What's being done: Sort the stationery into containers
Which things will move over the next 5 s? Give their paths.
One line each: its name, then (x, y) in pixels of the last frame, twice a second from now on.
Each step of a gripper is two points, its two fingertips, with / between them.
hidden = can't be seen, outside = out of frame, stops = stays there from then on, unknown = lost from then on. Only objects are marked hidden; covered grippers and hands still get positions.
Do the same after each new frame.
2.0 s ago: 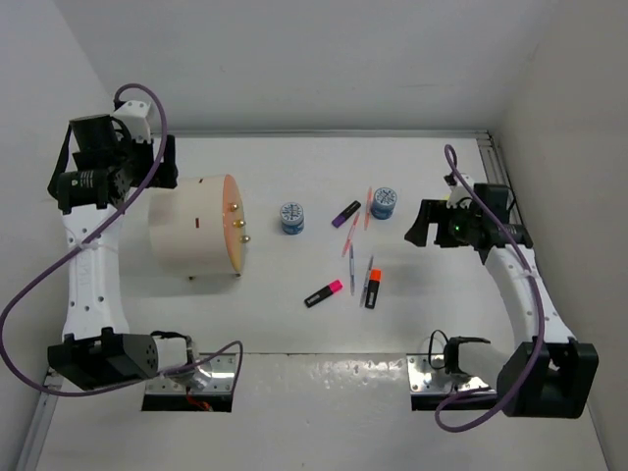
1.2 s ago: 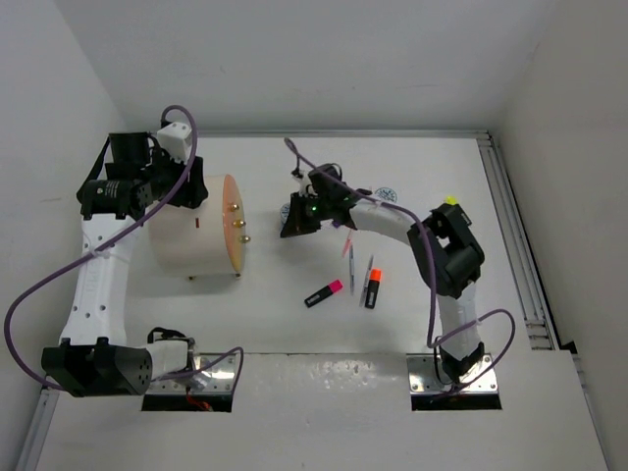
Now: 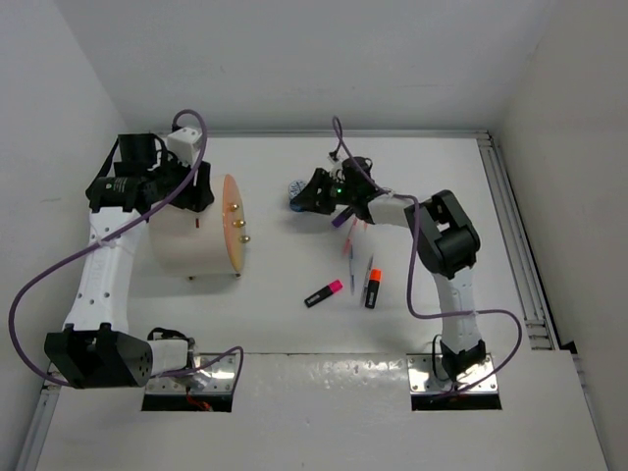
cream cylindrical drawer organizer: (197, 225) (197, 225) (197, 225) (201, 226) (205, 227) (210, 228) (208, 227) (194, 226) (187, 223) stops
grey-green drawer with brass knob: (219, 235) (219, 235) (219, 235) (224, 236) (231, 236) (238, 236) (233, 236) (220, 236) (232, 234) (245, 231) (245, 231)
robot's left gripper: (195, 190)/(214, 197) (198, 192)/(209, 196) (201, 191)/(208, 195) (201, 190)/(209, 193) (201, 189)/(208, 191) (197, 189)/(218, 197) (218, 198)/(243, 213) (201, 198)/(226, 211) (199, 196)/(221, 207) (192, 190)/(217, 202) (197, 183)/(223, 198)
robot's right gripper: (291, 203)/(300, 208) (248, 235)/(255, 242) (244, 236)/(249, 242) (244, 236)/(246, 239) (253, 238)/(255, 241) (267, 235)/(269, 238) (261, 235)/(263, 238) (246, 237)/(249, 240) (261, 236)/(263, 239) (274, 233)/(282, 245) (291, 225)/(301, 232)

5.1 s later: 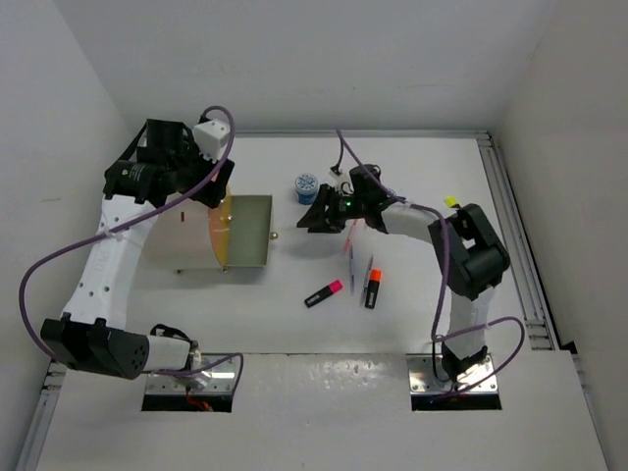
pink-capped highlighter: (323, 293) (324, 293) (325, 293) (325, 293) (320, 290) (288, 254) (256, 227) (249, 234) stops
robot's left gripper: (199, 178)/(225, 193) (207, 176)/(233, 193) (207, 178)/(233, 194) (204, 181)/(230, 195) (201, 181)/(227, 195) (195, 179)/(222, 191) (189, 176)/(217, 186) (186, 174)/(214, 183) (183, 175)/(212, 184) (180, 179)/(209, 187) (176, 181)/(206, 188)
robot's right gripper: (299, 226)/(307, 230) (333, 275)/(338, 261) (337, 304)/(334, 286) (330, 300)/(326, 283) (324, 294)/(324, 292) (281, 215)/(285, 213) (251, 231)/(267, 232) (317, 179)/(331, 182) (350, 199)/(363, 203) (349, 207)/(362, 211) (343, 209)/(355, 212)

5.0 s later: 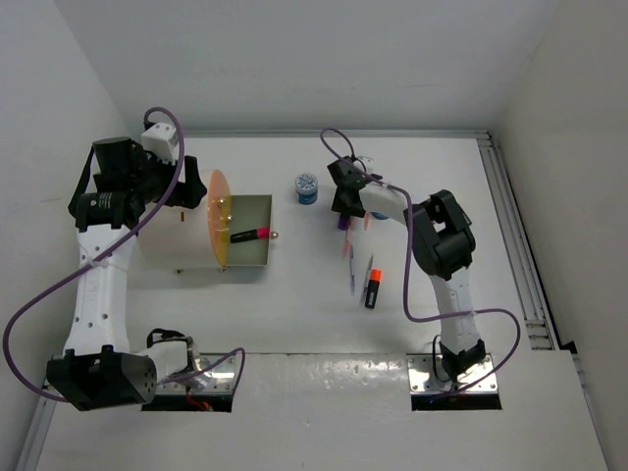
purple-capped highlighter: (345, 213) (345, 213) (342, 214) (330, 219) (303, 225) (277, 231) (251, 237) (242, 239) stops
robot's right gripper: (343, 209)/(355, 212) (341, 205)/(355, 207) (336, 205)/(346, 205) (333, 214)/(344, 214) (325, 223)/(330, 223) (256, 204)/(262, 205) (268, 211)/(282, 215) (418, 168)/(431, 170) (460, 209)/(476, 208) (453, 206)/(469, 205) (452, 212)/(460, 211)

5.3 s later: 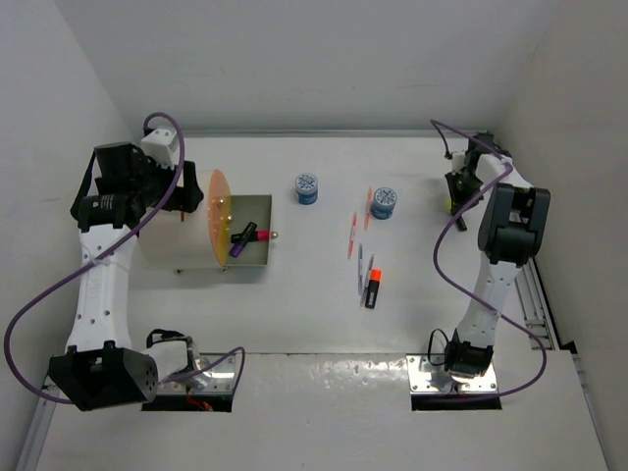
yellow-capped highlighter: (456, 215) (456, 216) (455, 217) (454, 219) (431, 246) (411, 268) (399, 270) (397, 268) (398, 266) (392, 259) (341, 215)
robot's right gripper: (453, 214)/(457, 213) (423, 245)/(433, 241) (450, 199)/(468, 195) (446, 217)/(463, 213) (443, 232)/(448, 229) (403, 280)/(399, 270) (402, 260)/(386, 238) (386, 228)/(401, 206) (391, 262)/(416, 267) (396, 270)/(407, 274) (363, 226)/(368, 227)

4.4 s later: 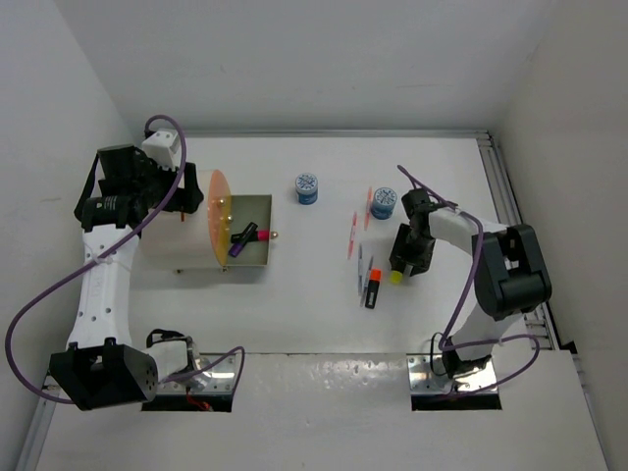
yellow-capped highlighter: (399, 265) (348, 222) (284, 216) (261, 231) (263, 236) stops
orange-capped highlighter: (373, 288) (373, 288) (373, 288) (373, 288) (373, 288) (373, 288) hidden hidden (382, 290) (381, 291) (334, 244)
robot's right gripper: (394, 269)/(409, 274) (377, 239)/(382, 240) (263, 207)/(268, 207) (252, 225)/(270, 226) (369, 257)/(376, 248) (392, 295)/(390, 278) (379, 295)/(365, 283) (383, 301)/(369, 293) (385, 297)/(375, 291) (396, 293)/(389, 289) (332, 234)/(331, 226)

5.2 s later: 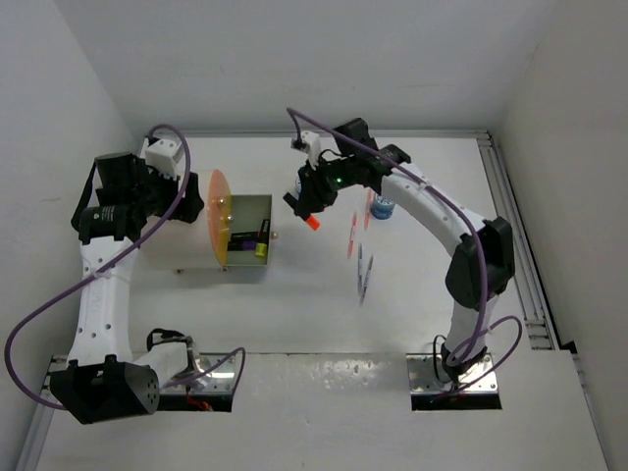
grey-green drawer with brass knob: (245, 231) (245, 231) (245, 231) (245, 231) (245, 231) (245, 231) (245, 230) (235, 229) (212, 229) (206, 229) (206, 229)
yellow-capped highlighter: (263, 237) (264, 235) (264, 236) (264, 237) (264, 237) (264, 237) (263, 237) (255, 233) (232, 232) hidden hidden
orange-capped highlighter: (301, 211) (253, 237) (236, 236) (233, 232) (233, 232) (233, 232) (232, 232) (227, 231) hidden hidden hidden
robot's left gripper: (173, 193)/(203, 202) (164, 192)/(196, 200) (155, 199)/(185, 204) (159, 198)/(186, 203) (115, 190)/(154, 190) (128, 199)/(158, 200) (136, 203)/(162, 204) (142, 205)/(166, 208) (143, 206)/(167, 210) (141, 206)/(165, 210) (96, 146)/(135, 153)
robot's right gripper: (296, 212)/(299, 208) (245, 221)/(257, 224) (275, 193)/(277, 193) (301, 221)/(302, 222) (293, 227)/(293, 227) (293, 227)/(293, 227) (290, 234)/(291, 234) (264, 235)/(264, 235) (238, 231)/(238, 231) (231, 229)/(233, 229) (239, 213)/(245, 216)

